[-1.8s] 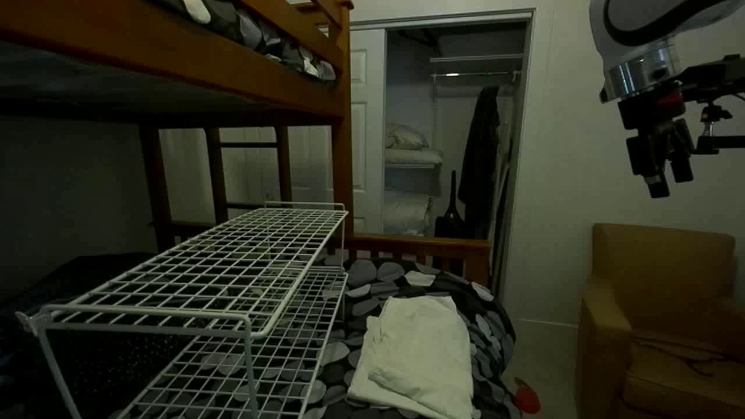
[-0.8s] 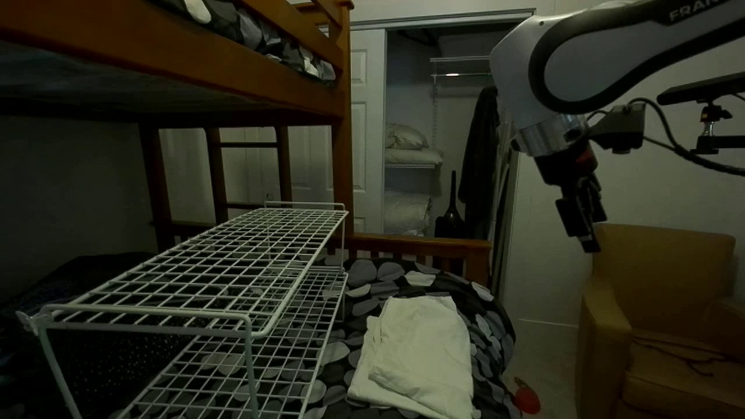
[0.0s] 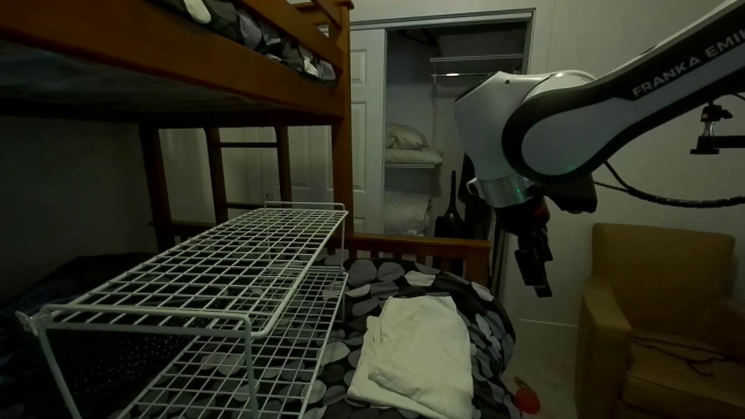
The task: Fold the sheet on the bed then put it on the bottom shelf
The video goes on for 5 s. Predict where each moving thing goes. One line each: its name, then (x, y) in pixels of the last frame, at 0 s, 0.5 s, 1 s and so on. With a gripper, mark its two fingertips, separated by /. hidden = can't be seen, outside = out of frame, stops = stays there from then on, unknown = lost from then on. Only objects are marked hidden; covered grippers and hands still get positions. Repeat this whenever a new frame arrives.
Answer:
gripper: (546, 260)/(545, 293) (508, 280)/(507, 313) (466, 320)/(467, 356) (462, 326)/(463, 362) (447, 343)/(450, 381) (435, 357)/(440, 397) (426, 369)/(429, 411) (417, 375)/(418, 418) (411, 380)/(412, 414) (406, 363)/(405, 371) (413, 336)/(412, 338)

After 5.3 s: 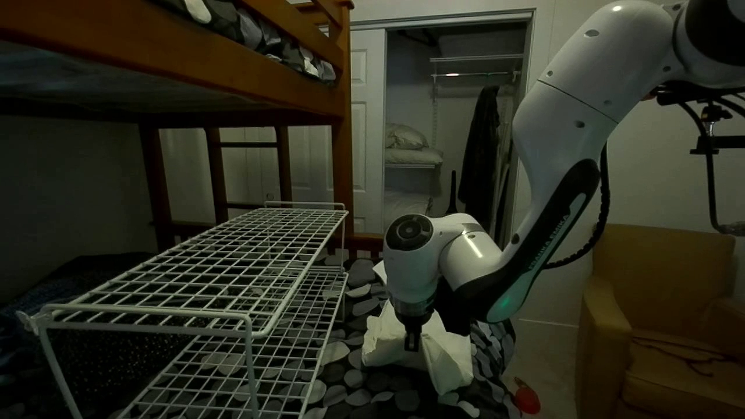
white sheet: (419, 340) (422, 332) stops
gripper: (413, 337)/(413, 339) (420, 308)/(420, 309) (433, 295)/(432, 296) (438, 289)/(437, 291) (442, 280)/(437, 296) (446, 267)/(439, 293) (444, 283)/(433, 304) (440, 294)/(427, 312) (436, 295)/(425, 316) (431, 311)/(421, 337) (431, 324)/(422, 352)

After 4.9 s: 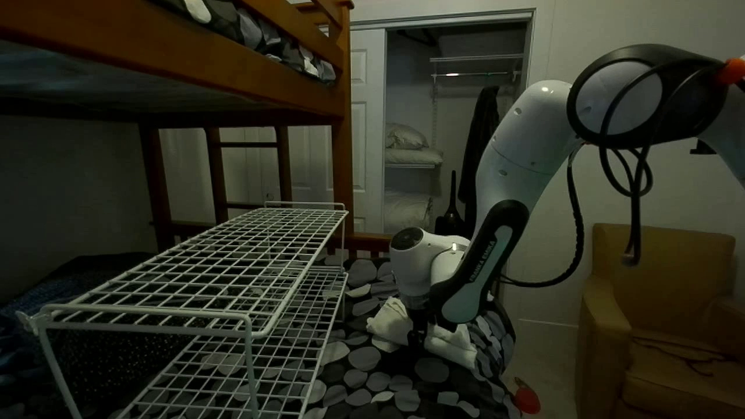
white sheet: (425, 329) (425, 328) (425, 327) (424, 324) (407, 310) (382, 295) (366, 286) (351, 278) (349, 277) (340, 279) (319, 282)
gripper: (431, 323)/(421, 351) (431, 321)/(425, 351) (431, 315)/(425, 344) (426, 323)/(424, 336) (405, 305)/(405, 308) (387, 276)/(387, 280) (374, 266)/(374, 270) (353, 253)/(353, 257) (350, 256)/(350, 260) (340, 256)/(340, 260) (317, 263)/(317, 267)

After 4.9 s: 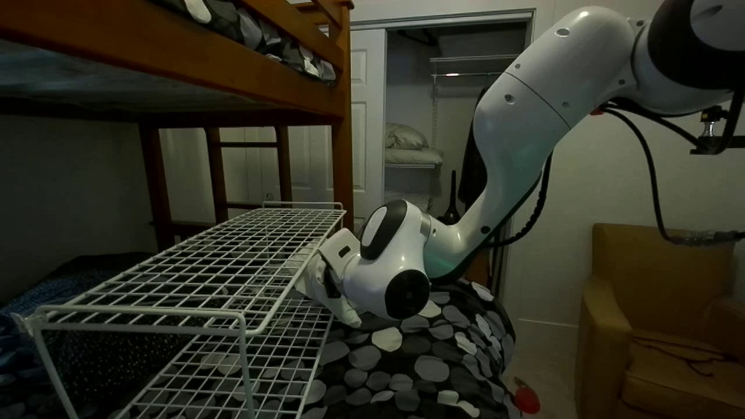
white sheet: (324, 282) (305, 284) (296, 288) (288, 293) (288, 294) (289, 296) (291, 297) (297, 298) stops
gripper: (323, 260)/(322, 264) (301, 270)/(301, 274) (270, 272)/(269, 277) (287, 270)/(286, 285) (299, 265)/(297, 300) (305, 264)/(302, 303) (298, 253)/(288, 291) (312, 257)/(299, 293) (305, 257)/(288, 294) (299, 258)/(283, 296) (299, 258)/(286, 298)

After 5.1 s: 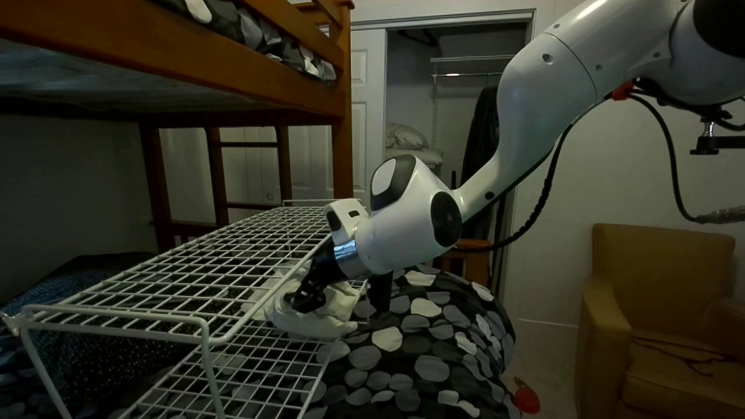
white sheet: (302, 303) (307, 305) (305, 311) (311, 312) (316, 312) (321, 313) stops
white wire shelf rack: (216, 321) (222, 320) (214, 324) (221, 324) (227, 325) (233, 326) stops
gripper: (300, 258)/(287, 299) (304, 253)/(285, 291) (298, 250)/(273, 286) (284, 258)/(258, 297) (260, 276)/(235, 317) (333, 304)/(323, 338) (336, 309)/(334, 343) (343, 313)/(350, 347) (351, 301)/(357, 335) (370, 278)/(366, 309) (393, 278)/(391, 311)

